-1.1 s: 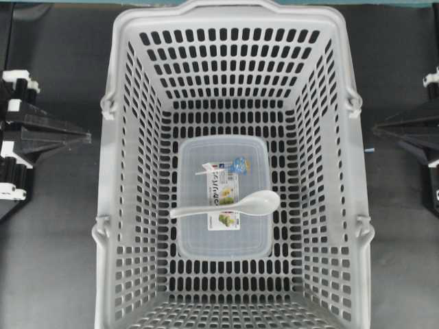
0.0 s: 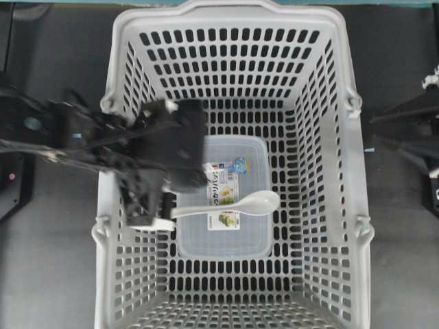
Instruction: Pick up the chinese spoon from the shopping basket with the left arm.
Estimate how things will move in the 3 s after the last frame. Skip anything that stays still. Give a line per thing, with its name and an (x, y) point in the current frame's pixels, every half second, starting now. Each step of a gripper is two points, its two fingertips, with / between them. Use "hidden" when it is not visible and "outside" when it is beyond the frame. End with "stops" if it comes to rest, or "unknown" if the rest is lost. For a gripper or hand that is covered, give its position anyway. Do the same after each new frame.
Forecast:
white chinese spoon: (228, 206) (228, 206) (228, 206) (228, 206) (228, 208) (230, 202) (233, 191)
left gripper: (171, 143)/(167, 199) (204, 163)/(200, 216) (221, 181)/(219, 229) (215, 188)/(214, 226) (215, 205)/(214, 214) (216, 198)/(216, 206) (219, 187)/(219, 196)
right gripper: (370, 120)/(374, 138) (369, 111)/(371, 147) (368, 112)/(370, 148) stops

